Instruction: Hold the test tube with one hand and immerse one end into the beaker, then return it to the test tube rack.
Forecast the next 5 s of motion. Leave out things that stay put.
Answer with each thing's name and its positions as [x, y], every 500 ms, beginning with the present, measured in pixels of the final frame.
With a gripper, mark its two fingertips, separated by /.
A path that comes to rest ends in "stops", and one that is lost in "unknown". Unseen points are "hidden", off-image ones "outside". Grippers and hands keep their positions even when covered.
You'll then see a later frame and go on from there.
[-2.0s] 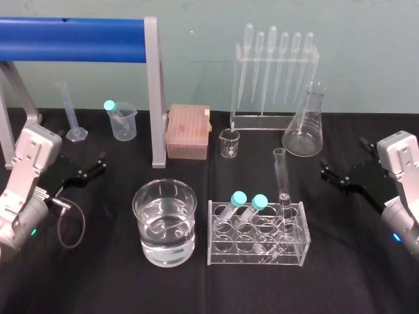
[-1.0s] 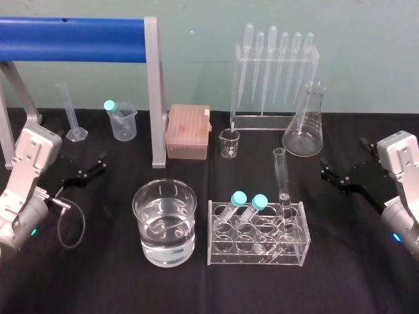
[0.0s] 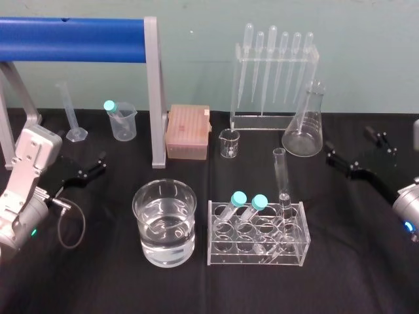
clear glass test tube: [284, 194] [284, 194] [284, 194] [284, 194] [284, 194] [284, 194] [284, 194] [286, 191] [289, 185] [292, 179] [293, 124]
robot's right gripper: [326, 143]/[363, 130] [306, 110]/[338, 91] [270, 150]/[296, 125] [259, 167]/[284, 144] [254, 173]/[280, 150] [255, 173]/[280, 150] [257, 170]/[277, 152] [264, 165]/[272, 157] [266, 164]/[272, 158] [272, 146]/[278, 140] [277, 89]/[283, 83]

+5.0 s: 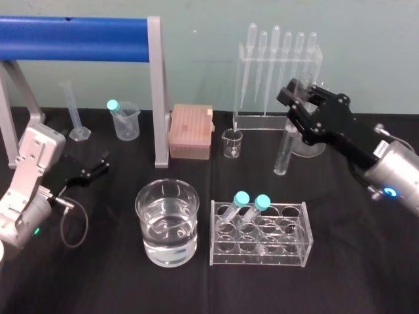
clear glass test tube: [293, 124] [253, 117] [253, 117] [248, 113] [243, 108] [238, 103] [179, 93] [165, 137] [163, 155] [160, 173] [158, 187]
robot's right gripper: [277, 89]/[283, 83] [235, 84]/[241, 79] [236, 85]/[242, 79] [237, 84]/[242, 79] [237, 84]/[243, 79] [227, 67]/[233, 60] [161, 59]/[164, 49] [143, 104]/[145, 95] [134, 138]/[136, 130] [129, 153]/[131, 145] [131, 165]/[134, 157]

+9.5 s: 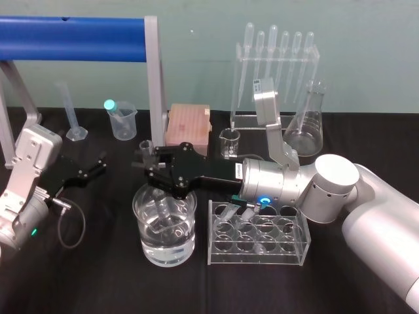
clear glass test tube: [156, 188] [156, 188] [156, 188] [156, 188] [156, 188] [156, 187] [173, 170] [213, 126] [255, 100] [302, 144] [293, 164]
robot's right gripper: [131, 165]/[133, 158] [130, 165]/[133, 158] [130, 165]/[133, 157] [131, 165]/[133, 157] [130, 165]/[133, 157] [130, 165]/[133, 157] [131, 156]/[133, 148] [150, 93]/[153, 84] [247, 62]/[253, 54] [288, 106]/[294, 101] [276, 128]/[281, 123]

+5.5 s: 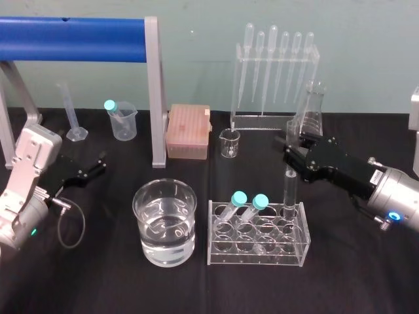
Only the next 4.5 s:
clear glass test tube: [291, 171] [290, 182] [287, 190] [286, 191] [286, 194] [286, 195] [285, 196] stops
robot's right gripper: [274, 139]/[279, 133] [271, 151]/[276, 145] [267, 162]/[271, 157] [267, 161]/[272, 156] [262, 164]/[275, 150] [259, 169]/[279, 147] [257, 166]/[277, 144] [267, 93]/[293, 65] [314, 118]/[347, 107] [307, 138]/[339, 127]

